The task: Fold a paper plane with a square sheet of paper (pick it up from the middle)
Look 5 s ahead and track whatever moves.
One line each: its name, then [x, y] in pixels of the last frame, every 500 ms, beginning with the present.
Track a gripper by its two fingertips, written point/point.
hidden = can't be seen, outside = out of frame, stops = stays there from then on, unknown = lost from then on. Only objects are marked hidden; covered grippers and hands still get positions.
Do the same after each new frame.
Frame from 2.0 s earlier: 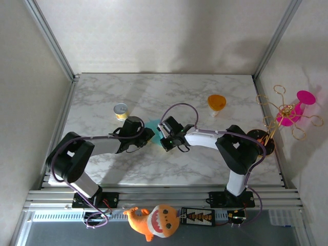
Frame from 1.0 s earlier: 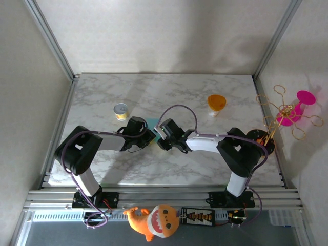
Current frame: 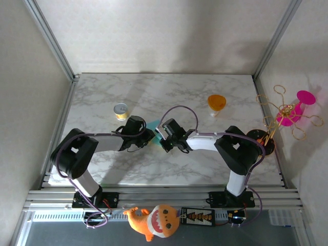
robot's left gripper: [152, 138]/[154, 136] [152, 138]/[154, 136] [152, 139]/[154, 138] [152, 140]/[153, 138] [152, 140]/[154, 139] [153, 137]/[155, 135] [162, 132]/[163, 131] stops

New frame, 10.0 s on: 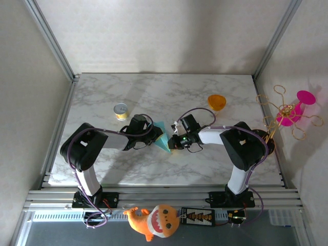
robot's right gripper: [168, 148]/[169, 148] [168, 147]/[169, 148] [167, 148]/[169, 148] [168, 148]/[169, 148] [166, 147]/[169, 147] [165, 139]/[169, 139] [165, 145]/[167, 145] [166, 146]/[168, 146] [165, 145]/[167, 145] [166, 150]/[168, 150] [166, 151]/[168, 151]

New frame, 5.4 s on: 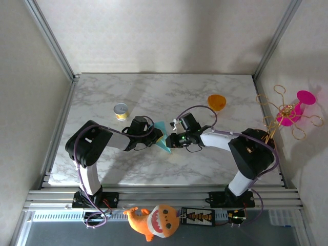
robot's left gripper: [162, 136]/[163, 135] [163, 135]/[164, 134] [160, 129]/[161, 128] [161, 132]/[162, 131] [160, 133]/[161, 132] [160, 133]/[161, 132] [160, 132]/[161, 130] [162, 133]/[163, 132] [160, 133]/[161, 132] [155, 124]/[156, 123] [148, 118]/[150, 117]
robot's right gripper: [166, 145]/[168, 145] [167, 147]/[169, 147] [167, 147]/[169, 147] [167, 147]/[169, 147] [166, 143]/[168, 143] [163, 138]/[164, 138] [165, 142]/[167, 142] stops

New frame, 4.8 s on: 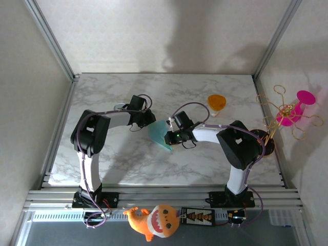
robot's left gripper: [153, 121]/[154, 120] [152, 115]/[153, 114] [158, 128]/[159, 127] [159, 129]/[159, 128] [158, 129]/[159, 128] [158, 129]/[158, 128] [158, 129]/[158, 128] [158, 129]/[158, 128] [158, 128]/[158, 128] [159, 127]/[161, 126] [167, 139]/[168, 138]
robot's right gripper: [166, 142]/[168, 141] [167, 143]/[169, 143] [166, 143]/[168, 143] [164, 139]/[165, 139] [162, 139]/[163, 139] [163, 141]/[164, 141] [167, 146]/[167, 146] [169, 150]/[170, 150] [171, 152]/[172, 153] stops

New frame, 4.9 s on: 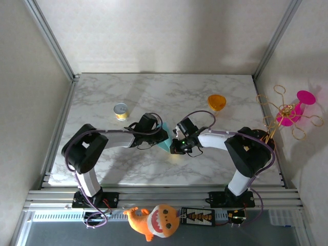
robot's left gripper: [166, 138]/[168, 137] [166, 140]/[167, 140] [166, 140]/[167, 140] [165, 138]/[166, 138] [159, 129]/[160, 128] [148, 117]/[150, 117] [142, 106]/[147, 103] [153, 130]/[157, 126] [160, 135]/[163, 131] [163, 134]/[166, 131] [166, 130]/[166, 130]
robot's right gripper: [171, 153]/[172, 153] [169, 148]/[170, 148] [169, 149]/[171, 149] [170, 150]/[171, 150] [170, 149]/[171, 149] [169, 148]/[171, 148] [166, 125]/[171, 125] [169, 134]/[172, 134] [170, 136]/[172, 136] [170, 137]/[171, 137] [172, 130]/[174, 130]

